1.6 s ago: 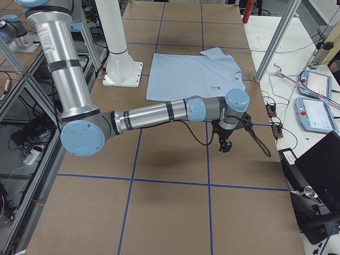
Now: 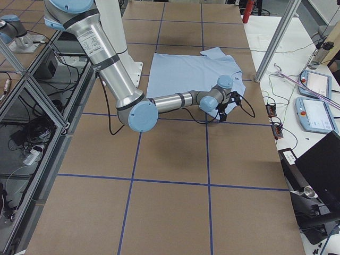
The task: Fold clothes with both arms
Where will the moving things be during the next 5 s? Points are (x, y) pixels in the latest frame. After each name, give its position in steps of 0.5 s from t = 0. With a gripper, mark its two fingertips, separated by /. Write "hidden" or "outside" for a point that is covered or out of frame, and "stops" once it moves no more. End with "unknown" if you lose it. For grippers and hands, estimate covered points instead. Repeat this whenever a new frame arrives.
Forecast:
robot's left gripper: outside/(205, 1) outside/(205, 1) outside/(205, 1) outside/(205, 1) outside/(205, 1) outside/(205, 1) outside/(206, 0) outside/(208, 0) (213, 14)/(213, 18) (216, 34)/(218, 39) (217, 44)/(218, 49)
robot's right gripper: (217, 110)/(221, 121) (220, 112)/(224, 122) (219, 114)/(222, 123) (219, 117)/(220, 120) (220, 110)/(220, 111) (220, 90)/(220, 90) (221, 80)/(222, 81) (221, 76)/(223, 83) (213, 75)/(215, 84) (207, 83)/(207, 94) (205, 84)/(205, 94)

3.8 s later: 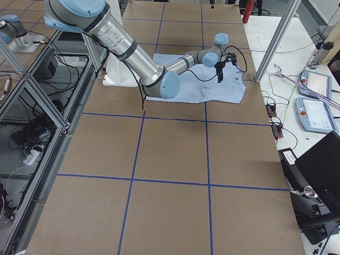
robot's left gripper: (213, 6)/(212, 10) (215, 28)/(216, 32) (217, 42)/(218, 47) (216, 46)/(217, 50) (217, 48)/(217, 51) (217, 49)/(217, 49) (219, 49)/(219, 49) (217, 57)/(217, 57) (218, 67)/(218, 67) (219, 63)/(222, 66) (210, 55)/(212, 60)
robot's right gripper: (217, 74)/(219, 83) (208, 81)/(209, 91) (205, 84)/(205, 94) (204, 84)/(205, 95) (204, 84)/(204, 94) (204, 84)/(204, 94) (204, 84)/(204, 95) (203, 86)/(203, 96) (203, 86)/(203, 96) (203, 86)/(203, 96) (198, 89)/(198, 99)

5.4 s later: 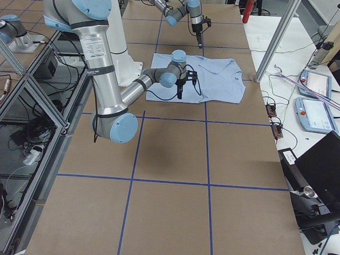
robot's left gripper: (199, 45)/(200, 49) (194, 39)/(195, 43) (194, 37)/(194, 41) (193, 36)/(194, 40) (193, 36)/(194, 40) (186, 39)/(187, 43) (165, 47)/(166, 52) (155, 52)/(157, 58) (154, 53)/(156, 58) (155, 55)/(156, 57) (154, 52)/(154, 52)
robot's right gripper: (181, 88)/(180, 99) (158, 88)/(155, 98) (151, 91)/(149, 101) (150, 95)/(149, 102) (150, 99)/(149, 99) (150, 93)/(150, 93) (150, 90)/(149, 90) stops

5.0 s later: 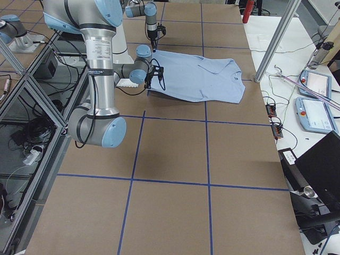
light blue T-shirt: (194, 78) (186, 78) (186, 80) (188, 81) (190, 82) (193, 82) (195, 82) (198, 81) stops
robot's left gripper: (154, 53)/(154, 53) (148, 45)/(148, 46) (139, 41)/(139, 41) (153, 41)/(153, 41) (172, 42)/(172, 42) (189, 44)/(189, 44) (203, 49)/(204, 49) (210, 53)/(210, 53) (213, 54)/(213, 54) (213, 54)/(213, 54) (212, 52)/(215, 56)
robot's right gripper: (149, 88)/(149, 88) (137, 82)/(137, 82) (130, 78)/(130, 79) (151, 82)/(151, 82) (181, 88)/(181, 88) (199, 87)/(199, 87) (212, 91)/(212, 91) (217, 95)/(217, 95) (218, 98)/(218, 98) (218, 97)/(218, 97) (218, 96)/(217, 100)

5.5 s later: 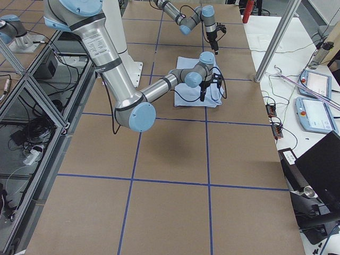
light blue T-shirt: (199, 82) (199, 82) (199, 82) (199, 82) (199, 82) (190, 85) (178, 88) (167, 91) (159, 92) stops
robot's left gripper: (213, 50)/(216, 55) (213, 50)/(216, 55) (213, 50)/(216, 55) (213, 50)/(216, 54) (213, 49)/(216, 54) (213, 49)/(216, 54) (213, 49)/(216, 53) (213, 48)/(216, 52) (209, 48)/(212, 53) (187, 56)/(191, 60) (168, 61)/(173, 65)
robot's right gripper: (204, 91)/(202, 101) (184, 93)/(182, 103) (179, 95)/(177, 106) (178, 98)/(176, 108) (177, 102)/(176, 108) (174, 104)/(174, 104) (154, 101)/(154, 101) (126, 99)/(126, 99) (125, 92)/(124, 97) (150, 81)/(147, 92) (161, 81)/(158, 92)

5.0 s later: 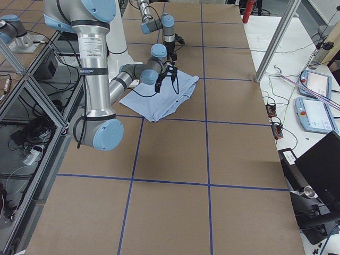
light blue T-shirt: (159, 92) (159, 92) (159, 92) (159, 92) (163, 90) (168, 88) (173, 86) (182, 82) (192, 78) (196, 78) (197, 79)
robot's left gripper: (169, 61)/(174, 65) (163, 61)/(168, 66) (164, 62)/(168, 67) (165, 64)/(168, 68) (167, 66)/(167, 66) (175, 63)/(175, 63) (190, 62)/(190, 62) (205, 60)/(205, 60) (217, 62)/(217, 62) (224, 65)/(224, 65) (226, 57)/(228, 61)

